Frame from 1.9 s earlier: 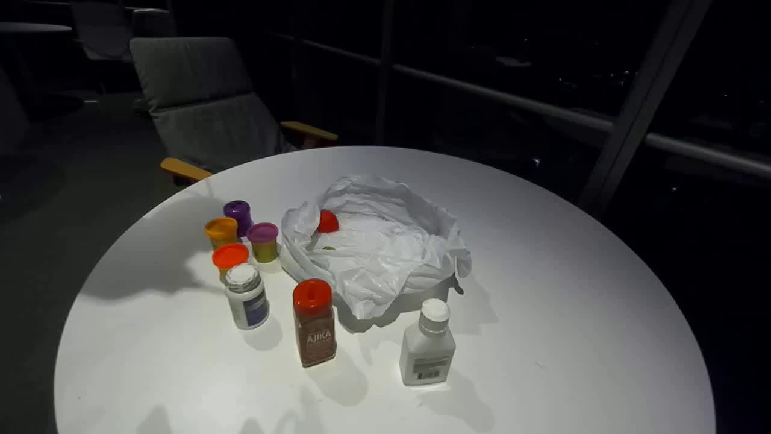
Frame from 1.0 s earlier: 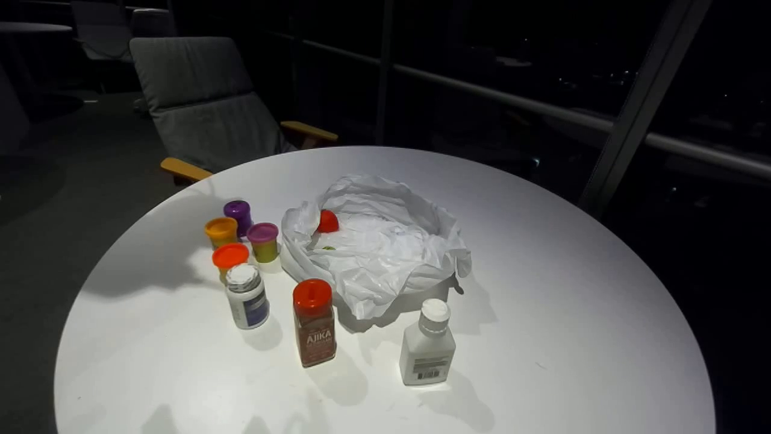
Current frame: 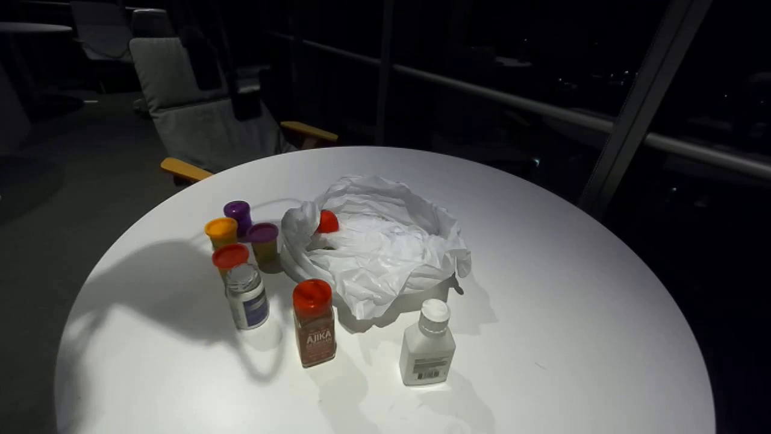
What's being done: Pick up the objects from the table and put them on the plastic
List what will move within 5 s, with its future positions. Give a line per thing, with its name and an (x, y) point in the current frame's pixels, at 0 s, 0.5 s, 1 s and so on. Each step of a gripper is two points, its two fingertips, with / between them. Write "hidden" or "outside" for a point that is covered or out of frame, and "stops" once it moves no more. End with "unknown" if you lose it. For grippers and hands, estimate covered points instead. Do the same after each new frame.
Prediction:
white rectangular bottle: (428, 346) (428, 346) (428, 346) (428, 346) (428, 346) (428, 346) (445, 350) (425, 319) (376, 265) (327, 211) (320, 207)
gripper: (253, 117)/(216, 90) (317, 207)/(289, 168) (381, 288)/(358, 229) (404, 327)/(387, 263) (430, 347)/(411, 283) (433, 343)/(419, 300) (445, 352)/(436, 326) (498, 269)/(480, 249) (410, 97)/(392, 88) (308, 143)/(294, 136) (319, 206)/(306, 198)

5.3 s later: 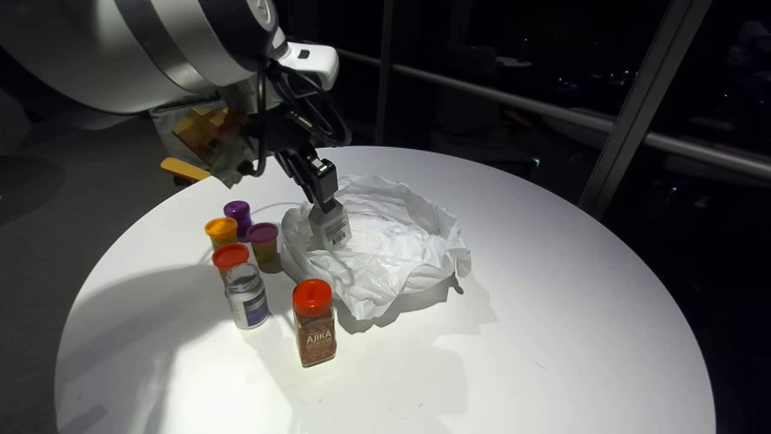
white rectangular bottle: (329, 221) (335, 222) (353, 228) stops
spice jar with red lid: (314, 323) (314, 323) (314, 323) (314, 323) (314, 323) (314, 323) (314, 323) (314, 323) (314, 323) (315, 313) (315, 296)
gripper: (329, 208)/(316, 200) (333, 209)/(320, 199) (347, 218)/(316, 194) (336, 170)/(299, 143) (283, 210)/(249, 170) (297, 243)/(265, 201) (298, 246)/(266, 203) (329, 293)/(300, 250) (345, 341)/(315, 294) (334, 354)/(304, 307) (318, 346)/(303, 319)

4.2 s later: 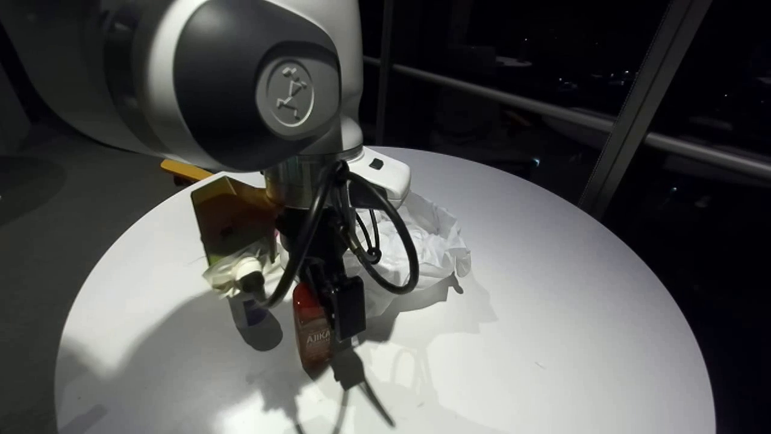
spice jar with red lid: (314, 323) (315, 306) (315, 289) (321, 265) (349, 207) (370, 199) (386, 216) (394, 224) stops
gripper: (341, 346)/(311, 299) (327, 354)/(304, 315) (316, 346)/(301, 318) (323, 274)/(310, 249) (355, 191)/(342, 174) (377, 222)/(365, 209) (396, 229)/(381, 214) (406, 184)/(381, 166) (370, 174)/(342, 156) (296, 240)/(265, 212) (263, 273)/(228, 242)

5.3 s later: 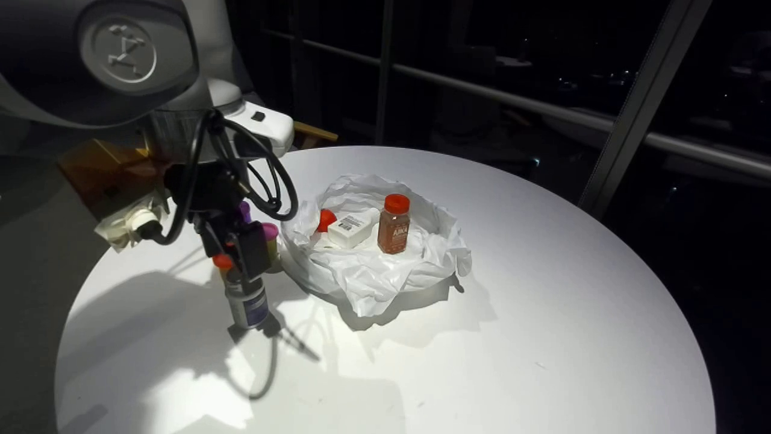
white pill bottle with blue label: (247, 298) (258, 298) (268, 298) (284, 243) (326, 229) (374, 231) (391, 250) stops
gripper: (253, 287)/(217, 254) (253, 304)/(226, 277) (270, 299)/(251, 280) (286, 246)/(267, 230) (336, 186)/(317, 172) (379, 228)/(361, 213) (397, 251)/(380, 234) (406, 230)/(373, 201) (308, 199)/(276, 173) (232, 237)/(203, 217) (241, 270)/(212, 253)

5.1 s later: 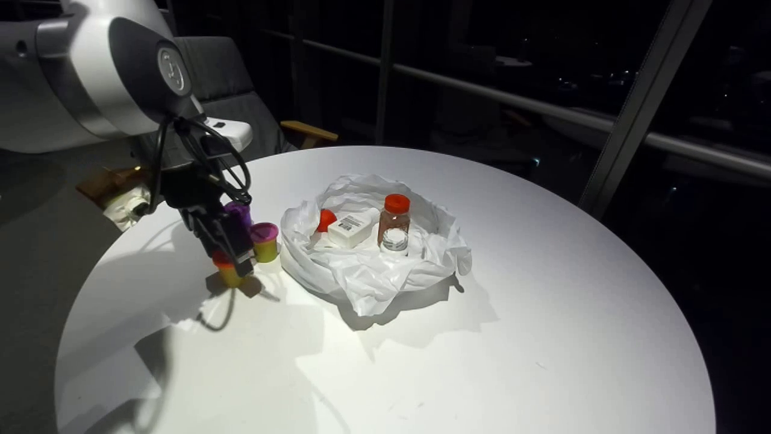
yellow tub with red lid: (233, 265) (236, 269) (241, 242) (283, 224) (319, 216) (340, 233) (363, 244) stops
gripper: (245, 270)/(216, 254) (256, 273)/(240, 263) (261, 245)/(248, 237) (310, 195)/(296, 186) (337, 229)/(325, 217) (352, 240)/(336, 222) (313, 207)/(291, 187) (253, 221)/(239, 197) (247, 243)/(240, 215) (255, 250)/(251, 227) (255, 247)/(253, 230)

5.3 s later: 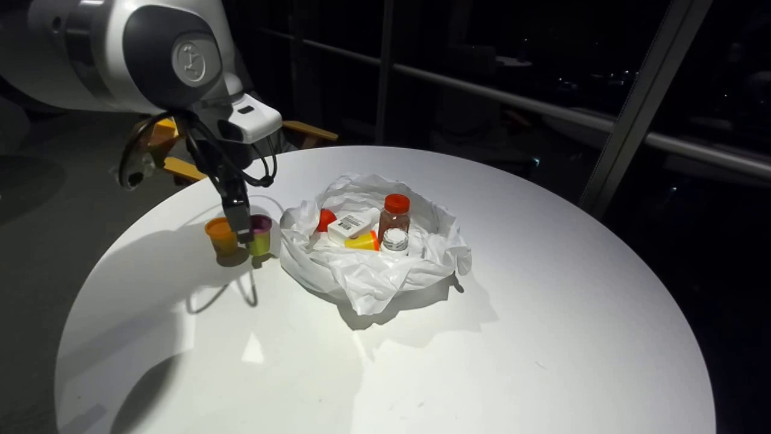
yellow tub with magenta lid: (257, 235) (291, 200) (302, 212) (311, 227) (318, 239) stops
yellow tub with orange lid: (223, 236) (223, 236) (223, 236) (223, 236) (223, 236) (223, 236) (224, 236) (229, 237) (254, 226) (309, 199) (342, 182)
gripper: (248, 240)/(245, 223) (282, 202)/(276, 186) (317, 226)/(310, 209) (345, 229)/(337, 208) (298, 198)/(284, 168) (225, 215)/(202, 193) (230, 237)/(190, 226) (237, 241)/(203, 235) (252, 236)/(231, 232) (310, 175)/(290, 170) (361, 207)/(339, 195)

